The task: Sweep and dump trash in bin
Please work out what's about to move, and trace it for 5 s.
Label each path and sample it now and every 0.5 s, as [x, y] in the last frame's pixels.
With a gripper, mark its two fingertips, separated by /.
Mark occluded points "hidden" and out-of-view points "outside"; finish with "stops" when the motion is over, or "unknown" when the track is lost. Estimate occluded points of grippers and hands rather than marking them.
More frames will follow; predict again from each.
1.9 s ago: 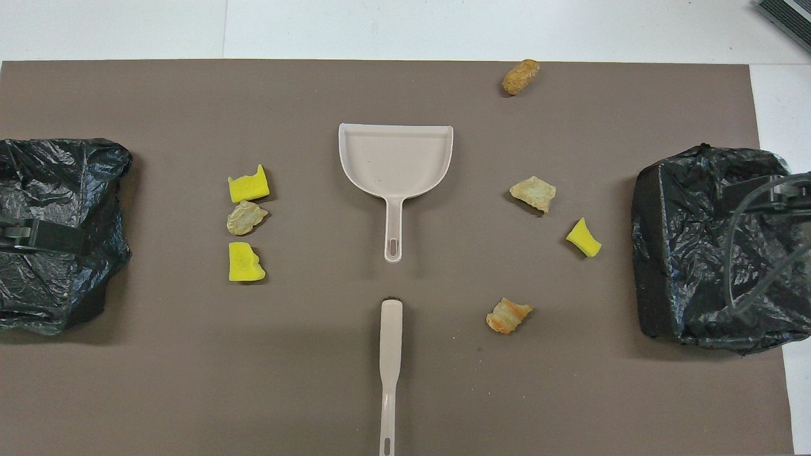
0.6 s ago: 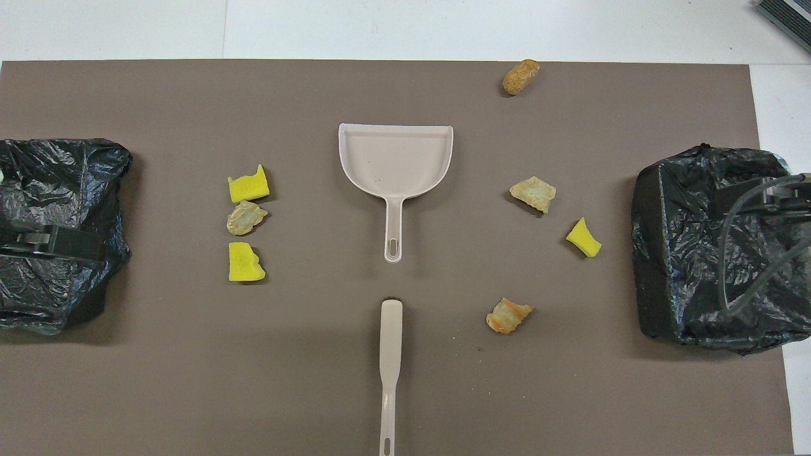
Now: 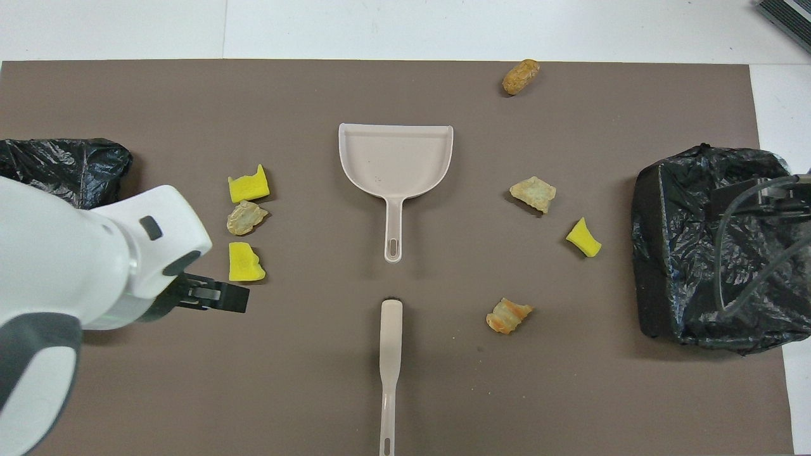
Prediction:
beige hand brush: [390, 372] [390, 372] [390, 372] [390, 372] [390, 372] [390, 372] [390, 372] [368, 375] [293, 357] [215, 299] [172, 265]
robot's left gripper: [231, 297]/[163, 287] [302, 337]/[240, 328] [368, 380]/[311, 371] [407, 408]/[357, 398] [414, 422]/[366, 412] [413, 422]/[374, 414] [398, 422]/[384, 419] [373, 427]/[358, 424] [290, 415]/[274, 412] [208, 355]/[192, 353] [169, 316]/[154, 315]
robot's right gripper: [777, 212]/[707, 209] [775, 213]/[705, 209] [774, 213]/[704, 210] [772, 214]/[703, 210] [764, 219]/[695, 217] [667, 211]/[607, 217] [575, 200]/[519, 202] [512, 197]/[460, 191] [456, 212]/[406, 205] [420, 230]/[375, 225] [413, 230]/[388, 228]

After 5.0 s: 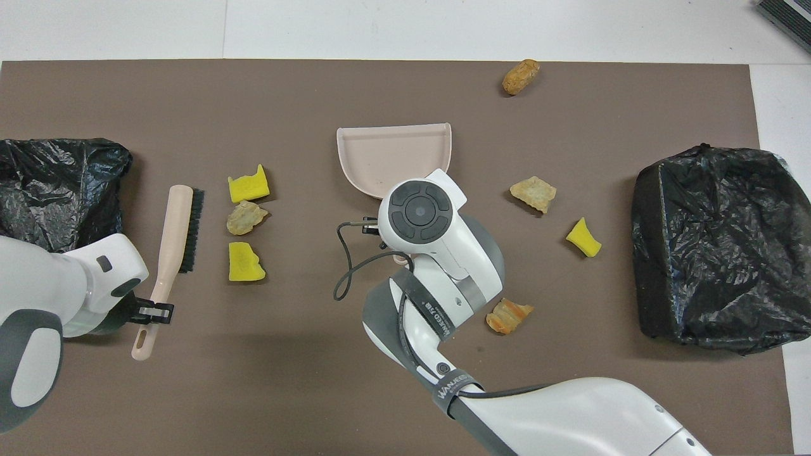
beige dustpan: [395, 168] [398, 172] [405, 199] [415, 230] [409, 239] [396, 242] [385, 244] stops
beige hand brush: [170, 263] [162, 261] [177, 276] [213, 289] [260, 287] [290, 289] [324, 300] [314, 286] [244, 207] [208, 168] [216, 190]
oval beige bread piece: [246, 218] [246, 218] [246, 218] [246, 218] [266, 205] stops
yellow sponge scrap: [245, 262] [245, 262] [245, 262] [250, 261] [286, 256] [315, 258] [354, 265] [367, 267] stops
robot's left gripper: [167, 315]/[151, 314] [155, 312]/[140, 313] [176, 324]/[161, 327] [224, 333]/[209, 336] [276, 327]/[262, 330] [323, 335]/[310, 337] [347, 349]/[333, 350] [285, 309]/[270, 308] [213, 229]/[199, 225] [189, 209]/[175, 203] [198, 247]/[185, 243]
robot's right gripper: [411, 230]/[389, 228] [405, 237]/[389, 238] [474, 230]/[462, 242] [491, 226]/[489, 243] [479, 230]/[479, 246] [459, 236]/[458, 252] stops

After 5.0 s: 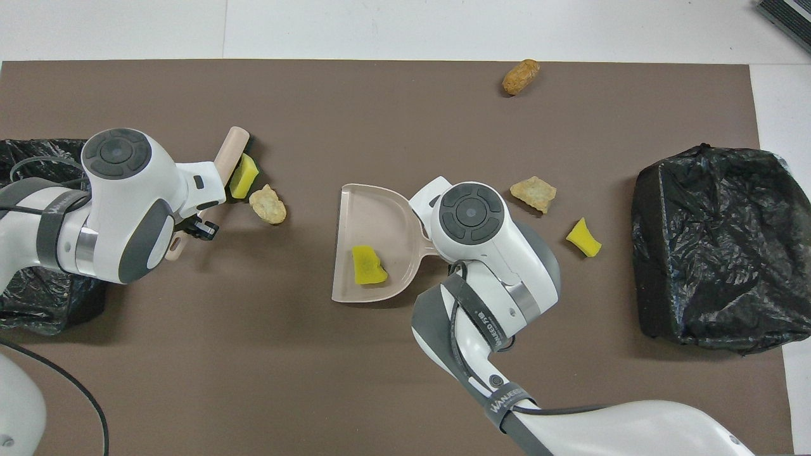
beige dustpan: [381, 244] [385, 252] [392, 260] [394, 264] [390, 262] [390, 255] [446, 236] [521, 213] [634, 207] [763, 215] [796, 224]
beige hand brush: [213, 187] [251, 223] [296, 258] [336, 283] [343, 284] [319, 283] [305, 294] [310, 310] [345, 329] [352, 333] [355, 335]
yellow and green sponge scrap: [243, 176] [278, 200] [321, 228] [361, 255] [371, 259] [366, 263] [418, 248] [491, 227] [607, 224] [736, 233] [743, 246]
oval beige bread piece: [267, 205] [301, 224] [343, 248] [385, 261] [397, 260] [396, 255] [449, 235] [521, 212] [636, 208] [767, 215] [769, 226]
yellow sponge scrap: [367, 266] [371, 273] [381, 283] [402, 288] [403, 288] [405, 281] [462, 261] [537, 239] [653, 233] [781, 246] [792, 256]
robot's left gripper: [197, 244]/[184, 239] [245, 276]/[232, 274] [297, 306]/[283, 304] [337, 330]/[324, 329] [342, 333]/[328, 331] [316, 329]/[302, 329] [290, 334]/[274, 336] [327, 360]/[311, 362] [361, 377]/[347, 378] [364, 376]/[350, 377] [370, 373]/[348, 375]
robot's right gripper: [456, 239]/[454, 255] [463, 249]/[462, 264] [471, 255]/[471, 270] [474, 257]/[473, 272] [466, 251]/[465, 267] [472, 243]/[471, 259] [504, 223]/[505, 239] [616, 187]/[619, 204] [731, 178]/[736, 196] outside outside

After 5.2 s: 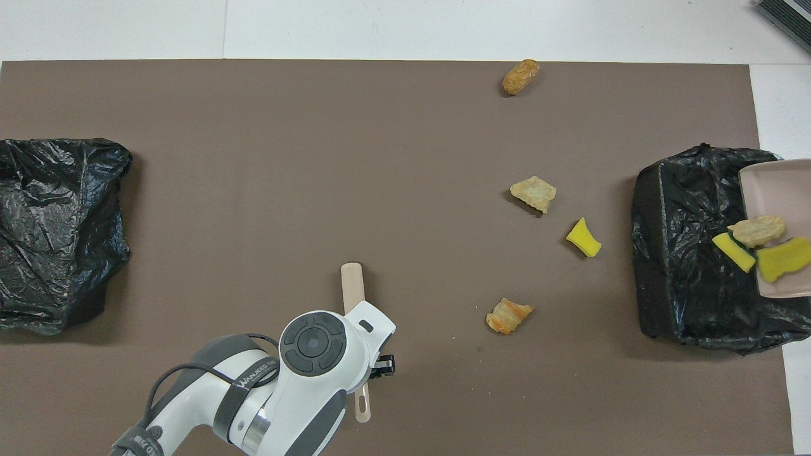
beige dustpan: [798, 227] [802, 227] [805, 213] [786, 212] [667, 180] [566, 164] [490, 150] [435, 143] [373, 144] [365, 142] [365, 143]
yellow and green sponge scrap: [734, 251] [716, 265] [724, 265] [725, 265] [725, 265] hidden [725, 265] stops
oval beige bread piece: [758, 231] [743, 238] [750, 237] hidden hidden hidden [751, 237] stops
yellow sponge scrap: [786, 258] [769, 262] [770, 264] hidden hidden hidden [770, 265] stops
robot's left gripper: [375, 369]/[341, 373] [364, 334]/[317, 344] [295, 292]/[244, 301] [209, 286]/[156, 287] [147, 252]/[88, 253] [107, 222]/[39, 222] [109, 221]/[41, 221] [98, 214]/[28, 214] [73, 236]/outside [65, 239]/outside [100, 193]/[29, 198]
robot's right gripper: outside outside outside outside [773, 217]/[762, 234] [623, 235]/[607, 247] [507, 229]/[490, 233] [428, 212]/[411, 214] [386, 214]/[371, 215] [394, 207]/[356, 209] [410, 217]/[362, 221]

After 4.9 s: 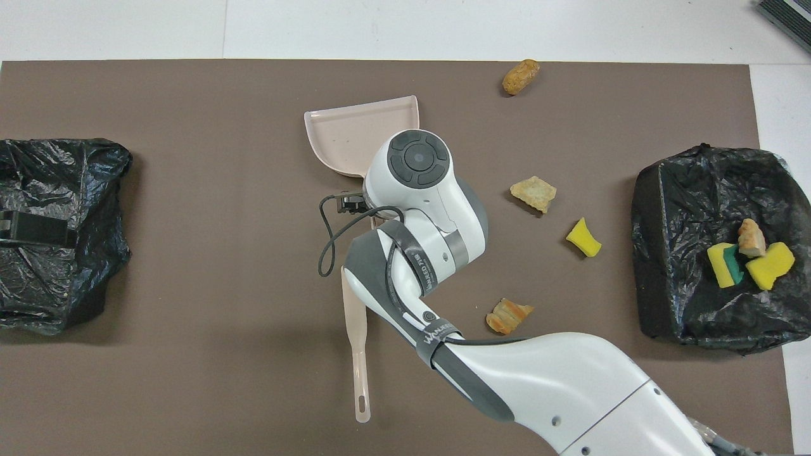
beige dustpan: [365, 143] [365, 143] [365, 143] [365, 143] [365, 143] [365, 143] [366, 143] [325, 126] [306, 127] [274, 171] [267, 205]
beige hand brush: [356, 336] [356, 336] [356, 336] [355, 339] [356, 341] [356, 341] [357, 341] [371, 336] [391, 331] [474, 308] [538, 291]
robot's left gripper: [83, 211]/[10, 213] [195, 166]/[132, 173] [283, 161]/[226, 170] [363, 160]/[313, 171] [404, 197]/[357, 203] [393, 200]/[357, 205] [371, 200]/[355, 201] [286, 187]/[271, 180] [199, 206]/[187, 193] [170, 219]/[164, 202] [200, 255]/[196, 239]
robot's right gripper: [406, 211]/[359, 214] [430, 253]/[378, 259] [433, 326]/[384, 337] [408, 368]/[360, 378] [395, 366]/[347, 375] [381, 368]/[333, 370] [366, 369]/[347, 370] [375, 365]/[361, 365] [455, 353]/[441, 350] [505, 329]/[491, 325] [586, 299]/[571, 296]

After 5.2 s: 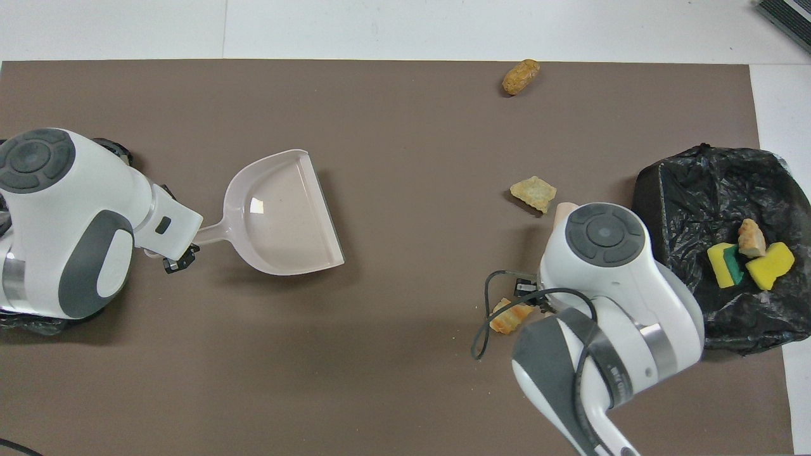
beige dustpan: [275, 217] [297, 237] [304, 239] [311, 241] [317, 245] [318, 248] [314, 253] [308, 261] stops
beige hand brush: [558, 286] [589, 255] [524, 253] [459, 260] [405, 278] [370, 290] [375, 289] [433, 279] [460, 283] [443, 301] [421, 305]
angular beige bread piece: [533, 194] [514, 198] [469, 208] [418, 222] [365, 240] [328, 253] [309, 263] [303, 266] stops
small yellow sponge scrap: hidden [558, 242] [499, 252] [437, 268] [398, 284] hidden hidden [389, 277] stops
robot's left gripper: [212, 262]/[209, 247] [224, 267]/[220, 252] [230, 271]/[225, 256] [236, 275]/[232, 260] [244, 280]/[240, 265] [245, 283]/[241, 268] [237, 284]/[233, 269] [231, 288]/[228, 272] stops
robot's right gripper: [619, 282]/[604, 280] [593, 269]/[580, 270] [531, 270]/[519, 273] [463, 286]/[451, 289] [427, 299]/[415, 303] [376, 323]/[364, 327] [381, 314]/[367, 318] [459, 305]/[445, 308] [508, 308]/[494, 310] [440, 332]/[427, 334] [358, 336]/[344, 337]

